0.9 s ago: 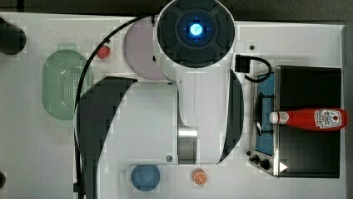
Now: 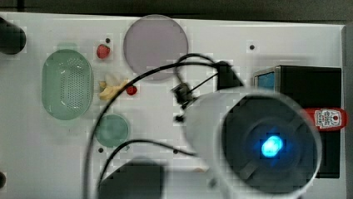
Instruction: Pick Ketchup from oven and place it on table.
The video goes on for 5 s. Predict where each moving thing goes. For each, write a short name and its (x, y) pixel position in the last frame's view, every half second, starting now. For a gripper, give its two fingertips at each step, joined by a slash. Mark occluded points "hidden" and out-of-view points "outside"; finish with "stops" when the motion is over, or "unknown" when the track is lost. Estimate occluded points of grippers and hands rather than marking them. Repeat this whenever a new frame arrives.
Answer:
red ketchup bottle: (311, 119) (311, 119) (311, 119) (310, 116) (308, 116) (312, 125) (295, 99) hidden hidden hidden hidden
gripper: (210, 135)/(187, 100) (282, 140)/(275, 105) (346, 148)/(351, 115) (331, 147)/(333, 117) (318, 131)/(320, 103) (321, 135)/(323, 116) (312, 120)/(310, 94) (222, 84)/(209, 61) (192, 105)/(180, 92) (195, 123)/(185, 111) (195, 113)/(181, 95)

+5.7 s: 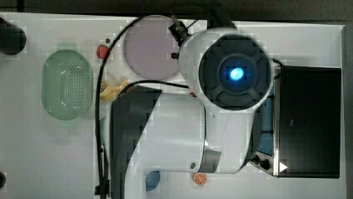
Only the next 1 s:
gripper: (204, 68)/(181, 37) (206, 108)/(183, 77) (210, 103)/(188, 71)

